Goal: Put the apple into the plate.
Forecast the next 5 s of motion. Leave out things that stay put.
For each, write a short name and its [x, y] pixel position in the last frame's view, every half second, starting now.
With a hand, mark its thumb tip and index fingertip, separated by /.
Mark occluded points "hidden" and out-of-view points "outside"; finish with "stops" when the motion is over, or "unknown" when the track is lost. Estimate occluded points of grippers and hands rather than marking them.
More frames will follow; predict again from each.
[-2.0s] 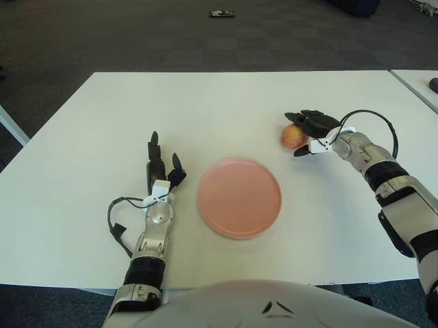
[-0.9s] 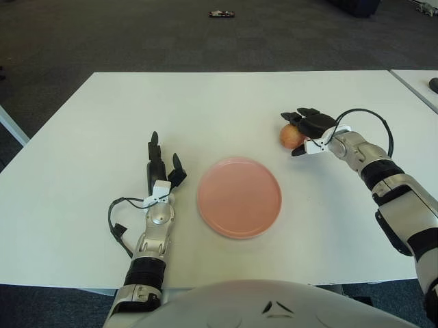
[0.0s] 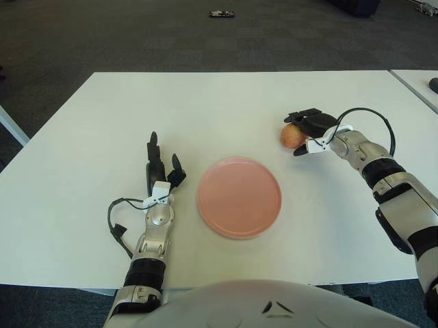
red-yellow apple: [294, 137] [298, 139] [297, 141] [297, 140] [297, 135] [298, 131] [291, 113] [289, 109] [283, 124] [283, 169] [279, 186]
right robot hand: [294, 154]/[284, 121] [299, 156]/[289, 127] [300, 158]/[287, 130] [300, 156]/[286, 128] [299, 152]/[287, 123] [298, 148]/[287, 117] [291, 133]/[280, 98] [288, 131]/[276, 90] [285, 148]/[268, 104] [296, 192]/[261, 154] [294, 208]/[255, 174]

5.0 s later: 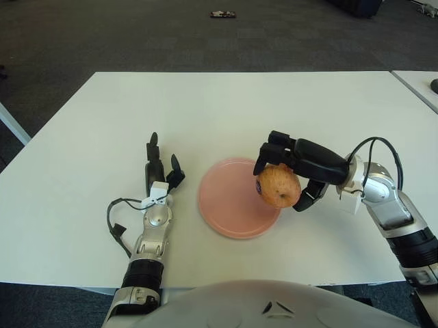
red-yellow apple: [279, 186] [269, 192] [258, 188] [251, 181] [249, 180] [248, 185] [250, 192] [250, 192] [249, 190] [246, 189] [242, 189]
right robot hand: [294, 208]/[255, 174] [284, 214]/[245, 181] [272, 209]/[235, 176] [265, 201]/[229, 169] [262, 199]/[227, 169] [261, 202]/[227, 174] [263, 209]/[228, 183] [262, 209]/[228, 183] [261, 207]/[228, 181] [256, 208]/[228, 178] [256, 206]/[223, 168]

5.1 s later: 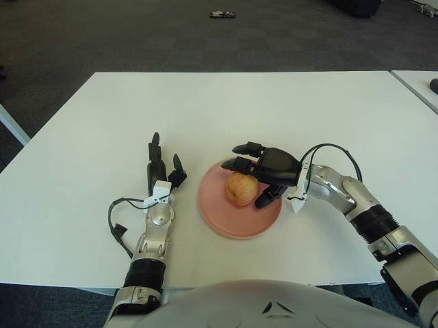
right robot hand: [256, 206]/[222, 166] [257, 205]/[220, 161] [256, 195]/[222, 147] [255, 163]/[231, 111] [263, 133]/[251, 83] [273, 124]/[269, 87] [283, 115]/[287, 91] [286, 122]/[292, 104] [282, 127]/[289, 113] [278, 133]/[286, 118] [276, 137]/[285, 121]

